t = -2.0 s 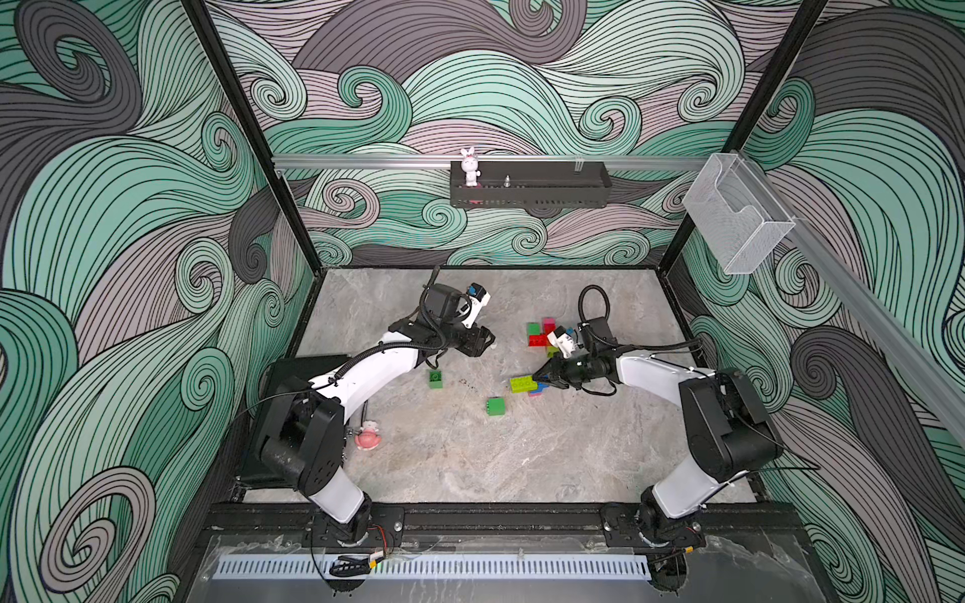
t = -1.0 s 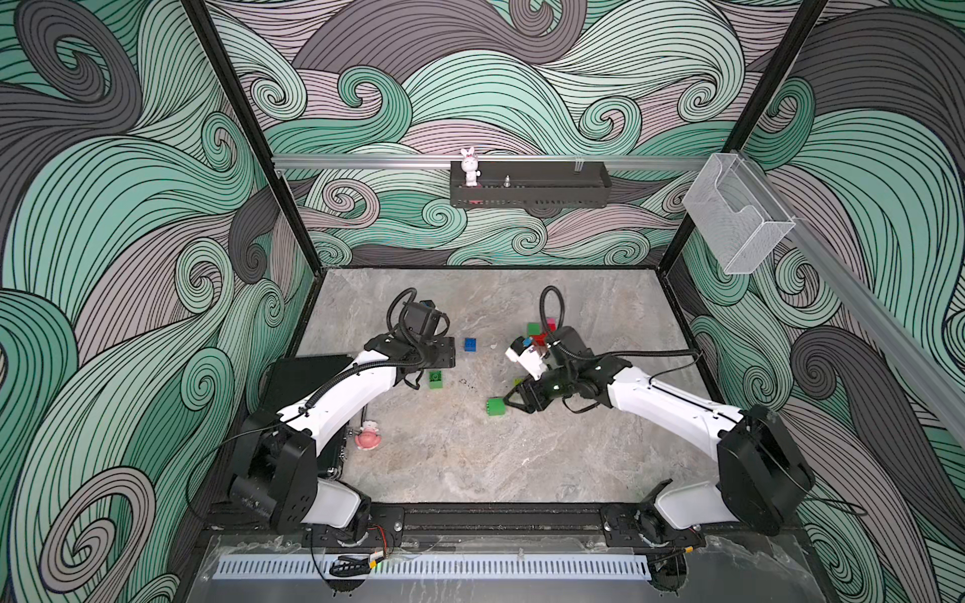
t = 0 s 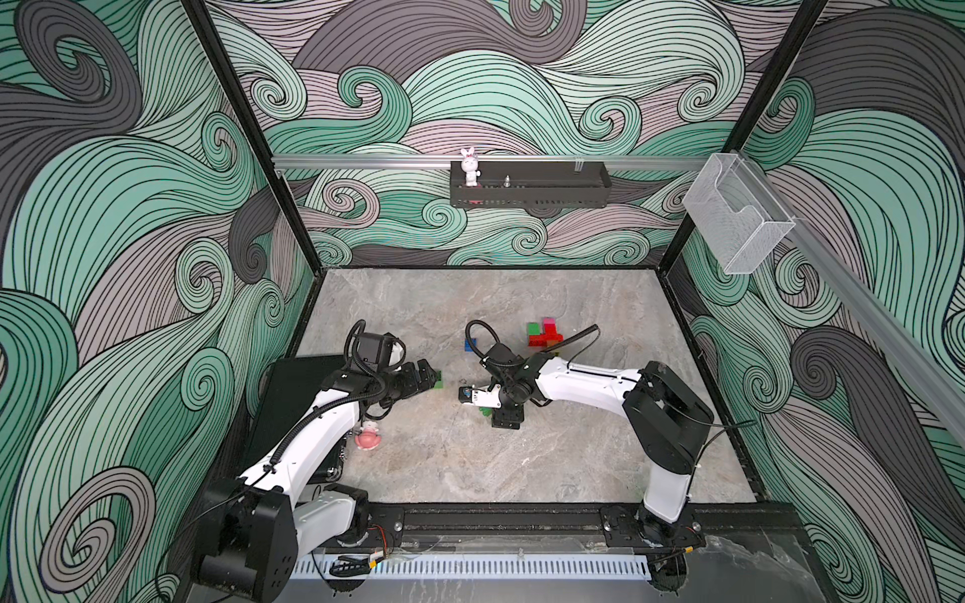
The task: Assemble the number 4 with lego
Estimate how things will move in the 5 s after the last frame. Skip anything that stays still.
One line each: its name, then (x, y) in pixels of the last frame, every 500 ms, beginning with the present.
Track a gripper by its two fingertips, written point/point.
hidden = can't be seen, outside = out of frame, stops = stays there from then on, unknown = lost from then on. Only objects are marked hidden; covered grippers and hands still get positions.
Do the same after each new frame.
green square brick: (490, 407) (490, 407) (489, 411) (489, 407) (492, 401) (492, 400) (488, 375) hidden hidden hidden hidden
robot's left gripper: (406, 390)/(437, 376) (416, 400)/(444, 386) (419, 401)/(446, 388) (453, 406)/(468, 394) (478, 404)/(492, 398) (488, 405)/(494, 402) (478, 384)/(487, 384) (526, 364)/(532, 374) (537, 370)/(538, 381) stops
robot's right gripper: (496, 425)/(496, 396) (493, 422)/(488, 394) (492, 418)/(489, 402) (491, 414)/(492, 401) (488, 408)/(491, 395) (486, 407)/(489, 395) (509, 392)/(531, 361) (576, 357)/(606, 372) (572, 363)/(599, 380) stops

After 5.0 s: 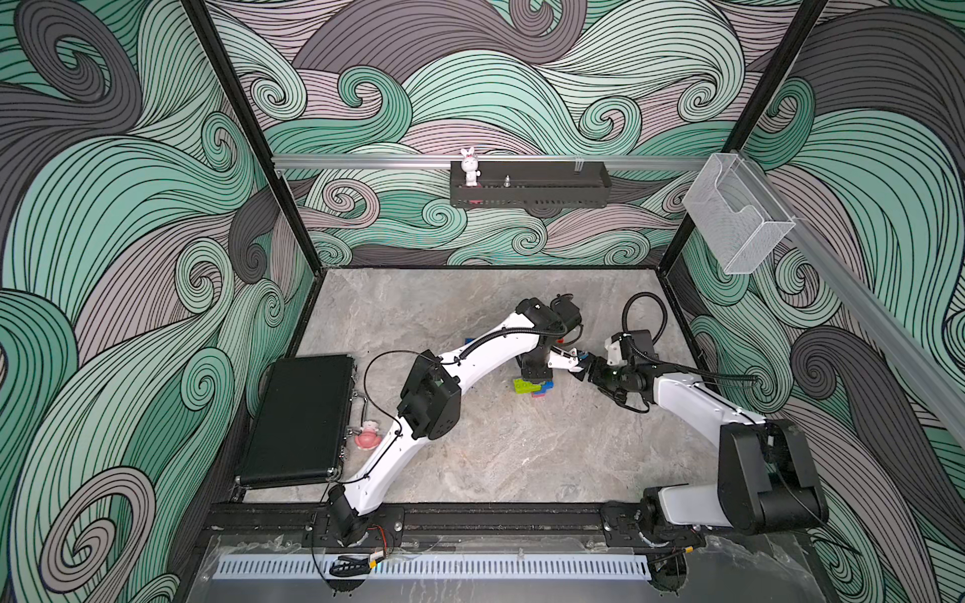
lime, blue and pink brick assembly: (532, 386) (532, 386) (532, 386) (526, 388) (516, 394) stops
robot's left gripper: (536, 371)/(537, 382) (538, 373)/(538, 384) (535, 377)/(535, 388) (531, 379)/(531, 391) (517, 387)/(517, 399) (516, 387)/(517, 398) (516, 384)/(517, 395) (516, 385)/(517, 401) (512, 372)/(518, 406) (439, 322)/(473, 342) (380, 352)/(420, 345)
robot's right gripper: (569, 369)/(597, 386) (572, 371)/(600, 388) (572, 372)/(601, 388) (572, 374)/(600, 390) (571, 371)/(599, 387) (571, 371)/(599, 387) (572, 369)/(600, 385) (572, 364)/(600, 380) (572, 364)/(601, 380) (530, 353)/(560, 355) (463, 357)/(494, 348)

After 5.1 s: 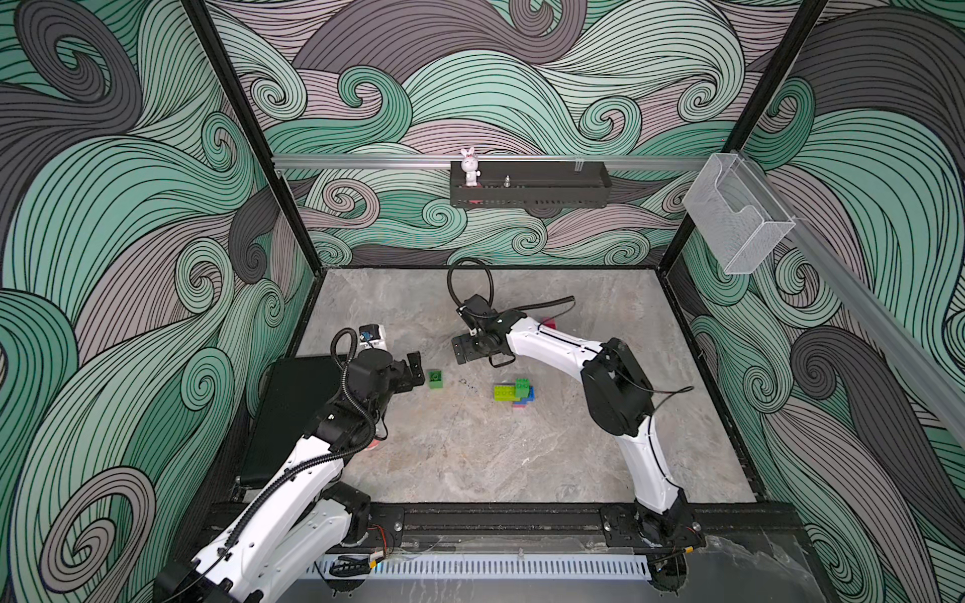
robot's left gripper: (379, 360)/(418, 353) (359, 373)/(395, 354) (359, 381)/(395, 360) (362, 379)/(399, 360) (364, 380)/(401, 361) (363, 380)/(401, 362) (371, 379)/(409, 364) (415, 379)/(450, 372) (457, 377)/(491, 374) stops
robot's right gripper: (459, 352)/(490, 343) (463, 347)/(480, 344) (463, 339)/(476, 337) (465, 341)/(475, 339) (464, 341)/(476, 338) (463, 342)/(476, 339) (470, 347)/(480, 344) (523, 353)/(535, 352) (529, 384)/(541, 384) (518, 378)/(530, 378) (517, 378)/(529, 378)

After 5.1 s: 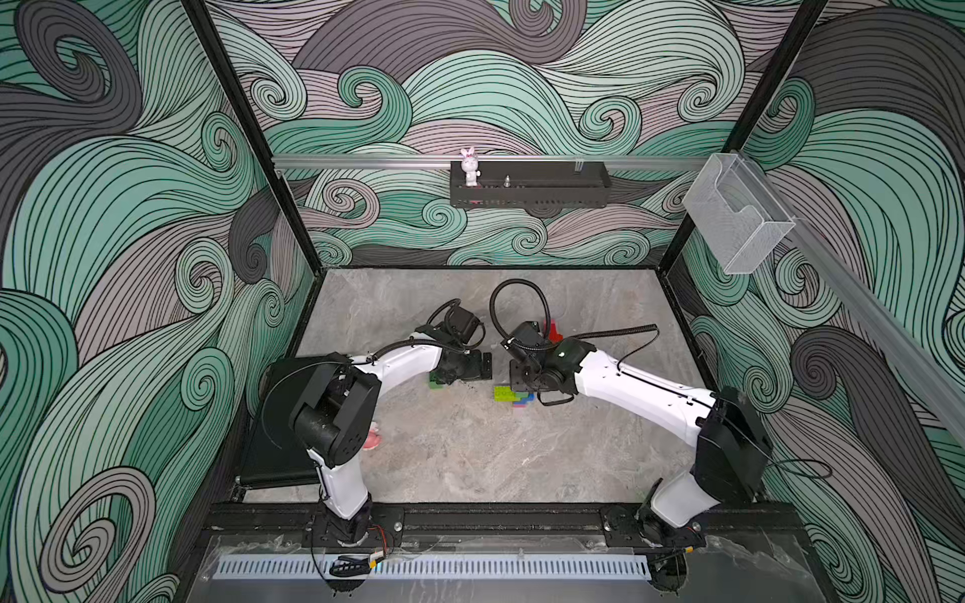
green square brick: (436, 378) (436, 378) (436, 378) (436, 378) (436, 378) (436, 378) (436, 378) (441, 360) (446, 341) (473, 318) (474, 319)
robot's left gripper: (457, 378)/(491, 375) (456, 378)/(491, 375) (456, 379)/(491, 375) (455, 380)/(489, 378) (455, 374)/(489, 371) (452, 370)/(487, 367) (418, 364)/(450, 363) (426, 383)/(445, 382) (440, 344)/(450, 341) (472, 324)/(474, 318) (474, 329)/(475, 322)
robot's right gripper: (517, 377)/(529, 377) (516, 380)/(529, 379) (517, 382)/(530, 379) (517, 382)/(528, 379) (517, 381)/(531, 378) (520, 390)/(540, 386) (505, 379)/(543, 371) (519, 369)/(558, 361) (515, 369)/(545, 350) (500, 353)/(511, 321) (473, 342)/(476, 311)

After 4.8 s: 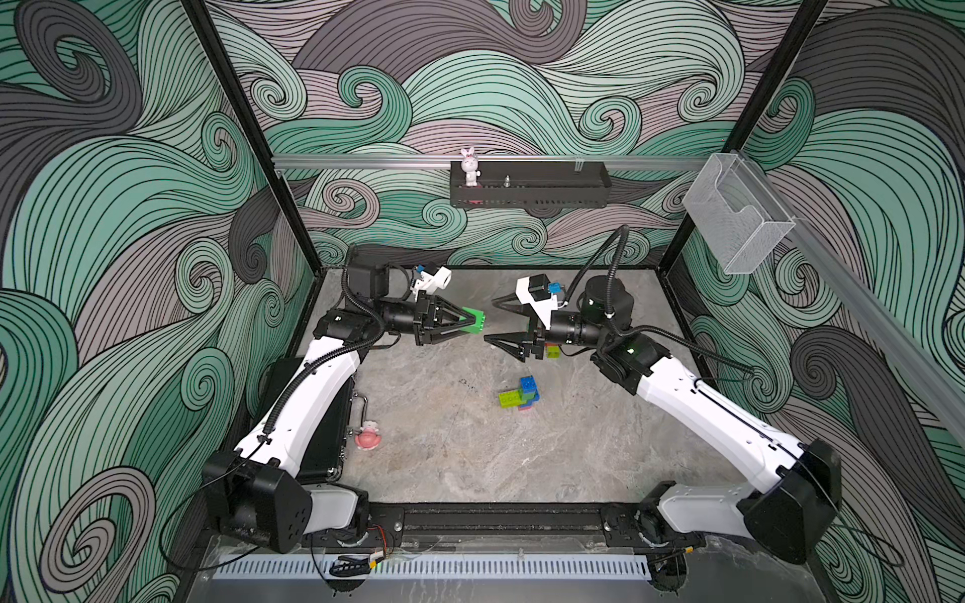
green square brick: (473, 320) (475, 318) (470, 326) hidden hidden hidden (475, 422) (475, 422) (475, 422) (475, 423) hidden
robot's left gripper: (473, 328)/(474, 322) (474, 328)/(475, 322) (428, 328)/(445, 309) (357, 350)/(392, 329) (357, 358)/(392, 337) (358, 362)/(393, 341) (373, 370)/(404, 349) (448, 398)/(478, 386) (468, 408)/(496, 398) (469, 418)/(497, 409) (457, 420)/(488, 426)
robot's right gripper: (485, 337)/(491, 305) (467, 331)/(469, 313) (466, 336)/(470, 323) (480, 439)/(480, 426) (484, 441)/(479, 423) (481, 433)/(472, 410) (485, 434)/(472, 393) (522, 374)/(555, 344) (548, 392)/(584, 383) stops

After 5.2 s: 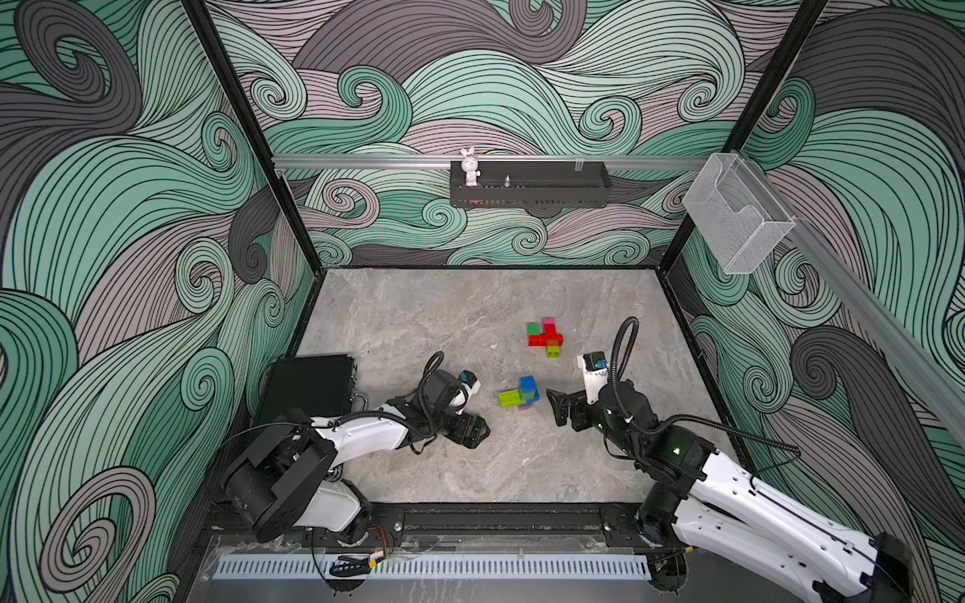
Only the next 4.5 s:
green square brick: hidden (475, 422) (476, 421) (477, 421) (477, 423) (473, 414) (466, 392) (466, 387) (470, 381) (474, 373)
blue square brick: (526, 384) (526, 384) (526, 384) (526, 384) (526, 384) (526, 384) (526, 384) (522, 384) (516, 378) (510, 370)
robot's left gripper: (463, 420)/(489, 434) (467, 419)/(485, 439) (472, 416)/(486, 435) (475, 415)/(487, 431) (476, 421)/(485, 434) (474, 419)/(482, 429) (463, 388)/(473, 395) (461, 385)/(472, 390) (461, 380)/(473, 385) (469, 370)/(480, 377)
robot's right gripper: (548, 391)/(584, 380) (546, 394)/(582, 383) (542, 389)/(578, 376) (542, 389)/(578, 376) (542, 389)/(578, 376) (530, 399)/(561, 384) (515, 399)/(540, 386) (515, 384)/(528, 378) (513, 383)/(524, 377) (504, 368)/(514, 363)

